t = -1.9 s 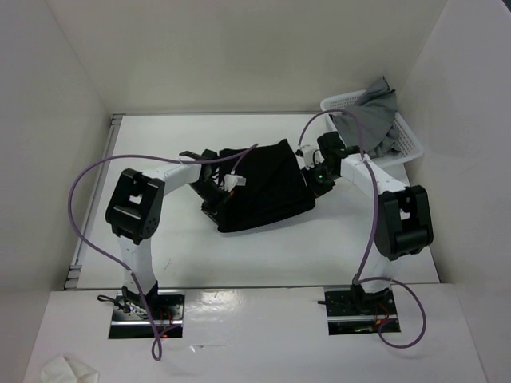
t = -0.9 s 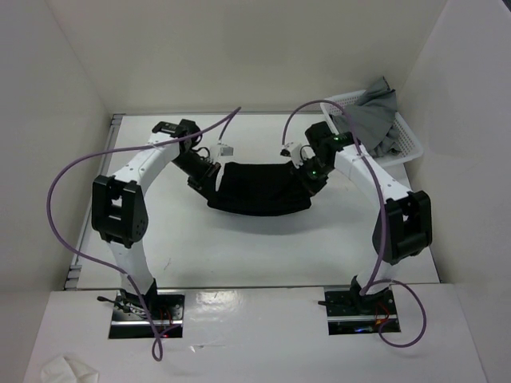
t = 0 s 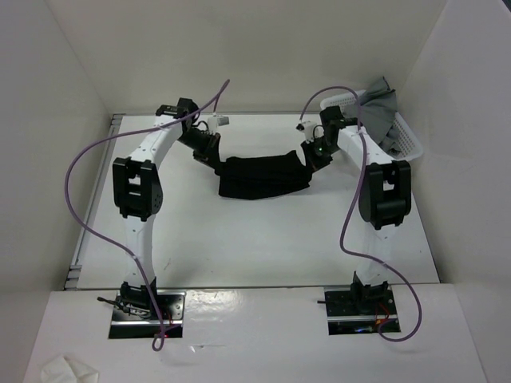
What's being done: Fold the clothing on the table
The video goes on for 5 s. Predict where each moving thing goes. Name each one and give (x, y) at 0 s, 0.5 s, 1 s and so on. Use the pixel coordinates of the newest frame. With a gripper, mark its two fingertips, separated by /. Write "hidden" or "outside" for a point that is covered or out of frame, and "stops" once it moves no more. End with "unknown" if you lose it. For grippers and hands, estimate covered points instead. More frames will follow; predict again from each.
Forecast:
robot's left gripper: (221, 170)/(221, 170) (214, 165)/(227, 167) (203, 163)/(217, 163) (139, 155)/(160, 154) (132, 179)/(155, 177) (130, 186)/(154, 185) (129, 186)/(153, 185) (128, 187)/(153, 186) stops
robot's right gripper: (307, 174)/(307, 174) (296, 161)/(311, 157) (301, 169)/(316, 162) (275, 175)/(289, 155) (255, 186)/(264, 166) (247, 196)/(254, 176) (247, 195)/(254, 176) (250, 185)/(258, 166) (250, 186)/(257, 167) (255, 183)/(262, 165) (254, 174)/(262, 155)

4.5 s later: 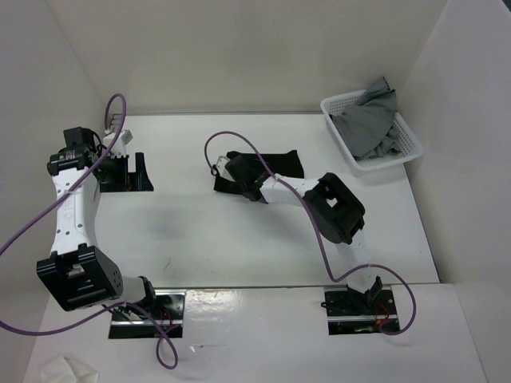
robot's left gripper: (128, 189)/(152, 188) (127, 189)/(151, 189) (126, 190)/(151, 189) (126, 190)/(151, 190) (134, 190)/(157, 190) (180, 186)/(199, 192) (188, 175)/(209, 181) (198, 185)/(220, 191) (201, 182)/(223, 186) (202, 179)/(221, 182) (202, 179)/(221, 181)
robot's right gripper: (255, 183)/(262, 165) (254, 175)/(262, 156) (255, 164)/(264, 146) (258, 130)/(272, 114) (288, 123)/(307, 112) (303, 203)/(320, 193) (305, 188)/(322, 181) (300, 180)/(316, 174) (299, 180)/(315, 173) (298, 184)/(313, 179) (290, 178)/(303, 175)

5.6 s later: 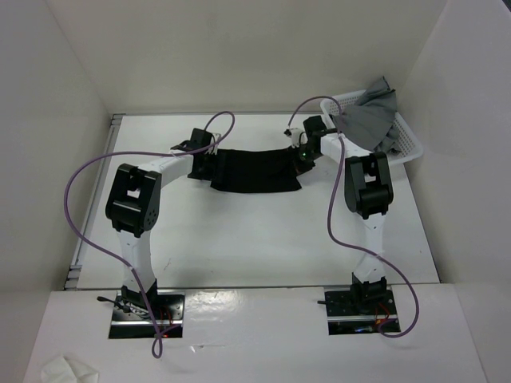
black garment: (255, 170) (255, 164) (250, 162) (244, 164) (237, 170) (234, 171) (232, 171) stops
robot's left gripper: (203, 179)/(222, 181) (216, 181)/(216, 181) (216, 181)/(216, 182) (212, 181)/(219, 182) (192, 176)/(215, 177) (99, 155)/(124, 146) (87, 182)/(112, 173) (84, 187)/(110, 178) (84, 187)/(111, 179) (75, 189)/(105, 182) (73, 192)/(102, 184)
robot's right gripper: (290, 177)/(290, 177) (287, 152)/(287, 152) (269, 156)/(269, 156) (261, 149)/(261, 149) (244, 165)/(244, 165) (237, 168)/(237, 168) (214, 163)/(221, 156) (205, 169)/(213, 159) (216, 152)/(226, 140) (218, 174)/(228, 164) (213, 170)/(224, 159)

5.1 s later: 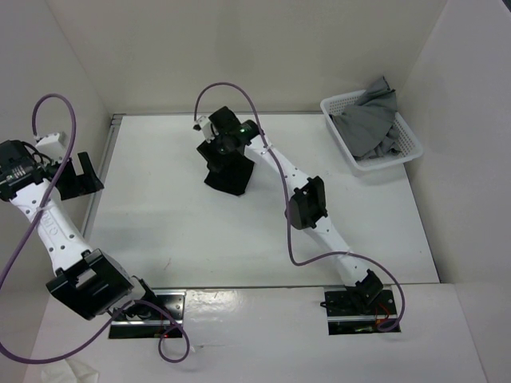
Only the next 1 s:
robot's right gripper: (212, 171)/(223, 160) (200, 196)/(209, 183) (211, 177)/(223, 163)

